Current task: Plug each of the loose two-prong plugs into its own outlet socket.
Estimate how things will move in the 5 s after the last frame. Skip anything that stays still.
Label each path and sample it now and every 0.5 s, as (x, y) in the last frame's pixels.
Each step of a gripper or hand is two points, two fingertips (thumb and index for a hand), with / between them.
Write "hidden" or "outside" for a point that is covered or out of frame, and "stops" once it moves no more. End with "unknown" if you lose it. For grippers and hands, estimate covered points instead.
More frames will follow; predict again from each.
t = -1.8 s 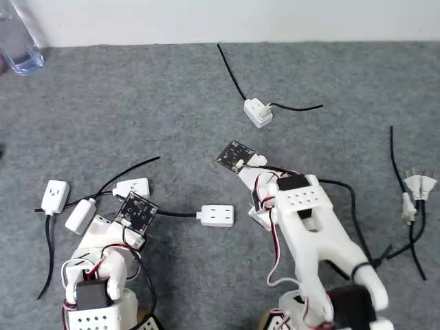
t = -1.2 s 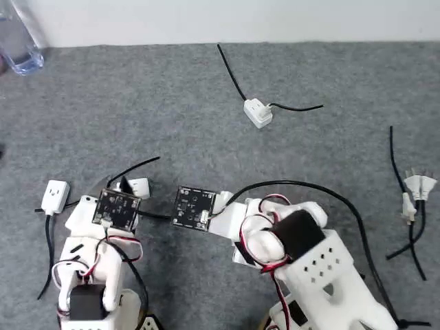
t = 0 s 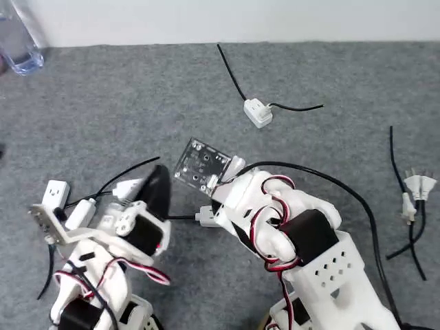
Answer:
left gripper: (157, 165)/(164, 166) (186, 180)/(192, 182) (192, 194)/(199, 197) (191, 199)/(197, 201) (191, 199)/(197, 202) (190, 198)/(197, 201) (181, 191)/(188, 194) (115, 178)/(121, 179) (82, 212)/(87, 214) (87, 225)/(92, 224) (87, 225)/(92, 224)
right gripper: (224, 208)/(230, 199) (223, 205)/(229, 196) (217, 212)/(223, 202) (212, 218)/(218, 208) (212, 220)/(217, 210) (214, 221)/(219, 211) (220, 218)/(225, 208) (226, 211)/(229, 201) (223, 209)/(222, 198) (229, 211)/(226, 200) (229, 208)/(227, 197)

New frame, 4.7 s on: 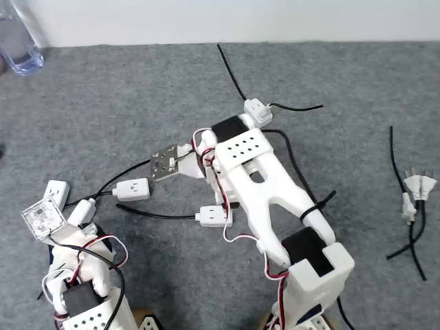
white outlet socket with black cord: (215, 216) (215, 216) (215, 216) (215, 216) (215, 218) (214, 218) (210, 218) (206, 218) (208, 211) (224, 162) (246, 109)
right gripper: (230, 208)/(227, 197) (229, 209)/(227, 198) (229, 210)/(227, 199) (229, 212)/(227, 201) (226, 218)/(225, 207) (224, 220)/(223, 209) (211, 225)/(210, 213) (206, 233)/(205, 217) (208, 228)/(207, 209) (223, 178)/(227, 161) (245, 125)/(256, 112)

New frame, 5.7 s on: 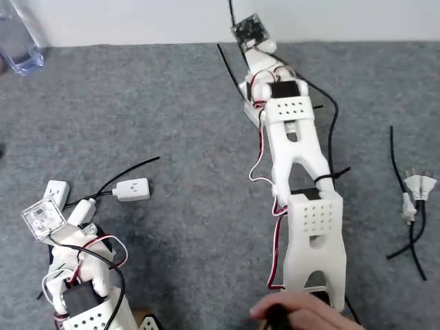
white outlet socket with black cord: (256, 89) (243, 95) (242, 96) (222, 101) (214, 102) stops
white two-prong plug with black cord: hidden hidden (249, 115) (236, 116) (230, 116) stops
left gripper: (87, 225)/(92, 224) (87, 225)/(92, 224) (87, 225)/(92, 224) (87, 225)/(92, 224) (80, 218)/(85, 217) (74, 213)/(79, 211) (69, 209)/(74, 208) (50, 207)/(48, 204) (52, 202)/(47, 202) (71, 184)/(65, 188) (98, 172)/(103, 186)
right gripper: (254, 110)/(268, 102) (243, 111)/(256, 103) (239, 113)/(263, 100) (247, 111)/(273, 96) (245, 124)/(274, 106) (252, 176)/(284, 153) (262, 206)/(293, 185) (263, 207)/(291, 186) (263, 206)/(289, 186) (263, 206)/(289, 186) (265, 204)/(291, 184)
human hand: (265, 326)/(252, 313) (228, 320)/(230, 294) (234, 316)/(229, 305) outside outside outside outside outside outside outside outside

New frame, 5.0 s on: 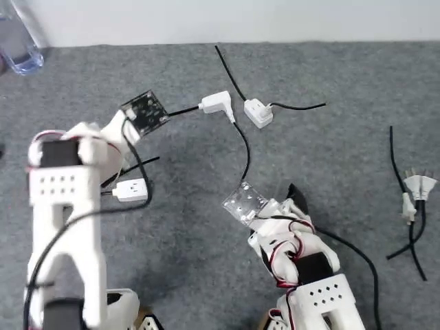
white outlet socket with black cord: (131, 190) (131, 190) (131, 190) (131, 190) (131, 190) (131, 190) (133, 187) (146, 187) (176, 198) (208, 213) (223, 214)
white outlet socket with black cord: hidden (55, 197) (55, 197) (55, 197) (55, 197) (55, 197) (56, 197) (68, 196) (81, 195) stops
white outlet socket with black cord: (81, 216) (81, 216) (81, 216) (81, 216) (81, 216) (81, 216) (83, 215) (89, 213) (94, 214) stops
left gripper: (98, 172)/(103, 186) (103, 175)/(107, 197) (118, 180)/(121, 203) (122, 180)/(125, 202) (123, 181)/(127, 204) (125, 182)/(129, 207) (128, 179)/(131, 203) (142, 178)/(141, 200) (172, 189)/(168, 211) (204, 204)/(199, 226) (216, 204)/(212, 229)
right gripper: (265, 204)/(291, 184) (278, 195)/(309, 175) (278, 195)/(309, 175) (278, 195)/(309, 175) (278, 195)/(309, 175) (278, 195)/(309, 175) (278, 194)/(309, 174) (286, 191)/(321, 173) (300, 186)/(344, 174) (307, 182)/(360, 176) (310, 181)/(366, 177)

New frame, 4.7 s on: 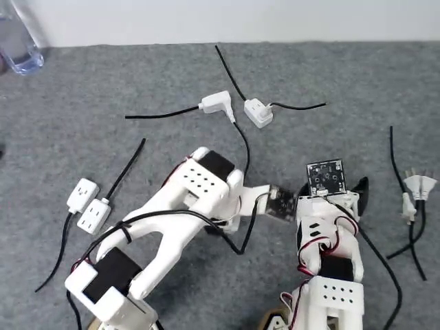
white outlet socket with black cord: (221, 219) (225, 210) (224, 210) (221, 197) (223, 195) (224, 194) (225, 193) (223, 192) (222, 190) (221, 185) (221, 181)
left gripper: (217, 210)/(212, 232) (215, 199)/(212, 227) (202, 202)/(200, 229) (174, 192)/(173, 212) (176, 190)/(175, 210) (179, 188)/(178, 208) (181, 186)/(180, 206) (202, 184)/(199, 205) (214, 182)/(211, 203) (214, 177)/(212, 198) (215, 172)/(213, 194)

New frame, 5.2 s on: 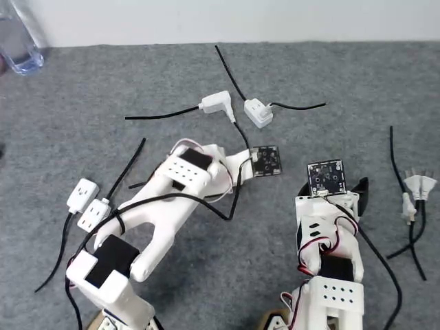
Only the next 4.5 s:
white outlet socket with black cord: (221, 179) (225, 177) (225, 177) (225, 177) (225, 177) (224, 173) (216, 189) (218, 206) (226, 219) (224, 225)
left gripper: (215, 171)/(214, 192) (212, 166)/(214, 190) (216, 168)/(221, 195) (221, 168)/(226, 200) (221, 168)/(226, 200) (219, 164)/(222, 183) (212, 180)/(212, 200) (213, 196)/(210, 218) (219, 210)/(216, 232) (216, 216)/(215, 236)
right gripper: (310, 181)/(366, 177) (310, 181)/(366, 177) (310, 181)/(366, 177) (310, 181)/(366, 177) (310, 181)/(366, 177) (310, 181)/(366, 177) (310, 180)/(367, 176) (316, 178)/(373, 178) (326, 175)/(382, 181) (326, 175)/(382, 181)

